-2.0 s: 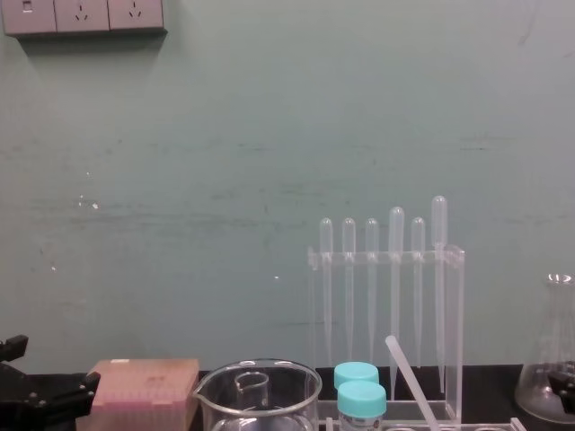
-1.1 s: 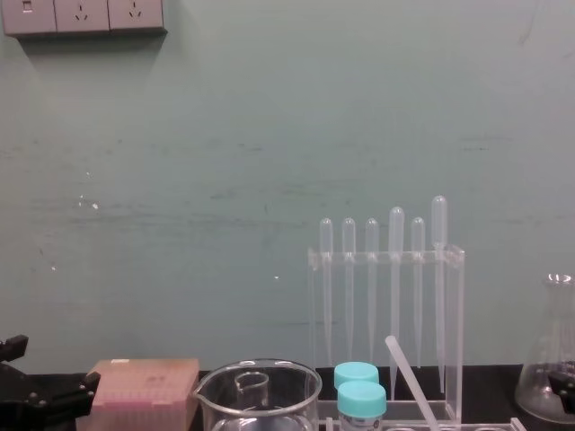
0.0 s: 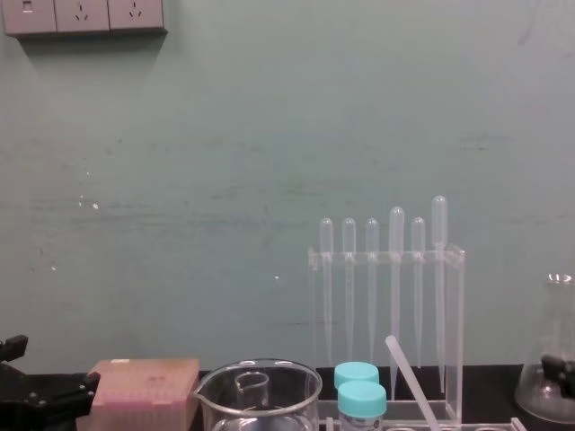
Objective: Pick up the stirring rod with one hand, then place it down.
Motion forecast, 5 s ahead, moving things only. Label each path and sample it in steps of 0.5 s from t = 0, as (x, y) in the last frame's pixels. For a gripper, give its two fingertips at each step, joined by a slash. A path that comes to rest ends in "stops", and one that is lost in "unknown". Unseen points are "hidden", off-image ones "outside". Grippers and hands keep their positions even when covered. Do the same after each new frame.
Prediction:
white translucent stirring rod: (434, 426) (434, 426) (434, 426) (434, 426) (434, 426) (434, 426) (434, 426) (433, 424) (433, 414) (434, 395) (436, 344)
right black gripper: (546, 367)/(523, 429) (538, 306)/(504, 348) (456, 342)/(435, 402) (409, 335)/(387, 394) (388, 338)/(365, 397) (386, 340)/(364, 397) (382, 346)/(366, 386) (381, 355)/(374, 373) (385, 345)/(382, 355) (393, 312)/(389, 321) (404, 251)/(400, 258)

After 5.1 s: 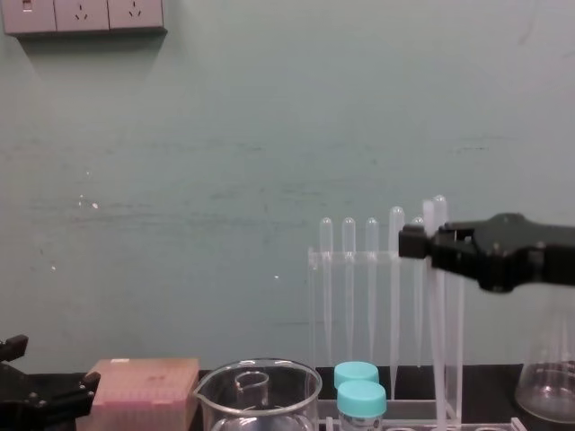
white translucent stirring rod: (436, 332) (468, 255) (483, 236) (484, 236) (482, 237) (482, 239) (482, 243) (480, 244) (476, 252) (468, 273) (461, 293)
right black gripper: (406, 238)/(402, 244) (439, 163)/(436, 166) (455, 144)/(452, 146) (456, 143)/(452, 145) (455, 144)/(451, 146) (455, 146)/(451, 148) (453, 150)/(450, 152) (452, 151)/(449, 153) (448, 159)/(444, 161) (439, 179)/(435, 183) (431, 200)/(427, 204)

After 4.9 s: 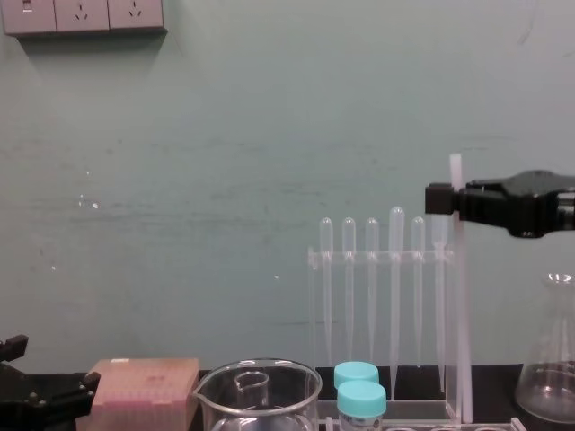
white translucent stirring rod: (462, 289) (456, 310) (450, 330) (448, 345) (443, 351) (437, 360) (439, 376) (441, 385) (415, 394) (408, 396) (408, 396)
right black gripper: (432, 196)/(429, 200) (425, 217)/(422, 221) (418, 238)/(415, 243) (416, 253)/(413, 258) (412, 260)/(408, 265) (407, 268)/(403, 274) (407, 287)/(403, 293) (408, 298)/(405, 304) (408, 295)/(397, 307) (413, 289)/(391, 313) (464, 288)/(428, 315)

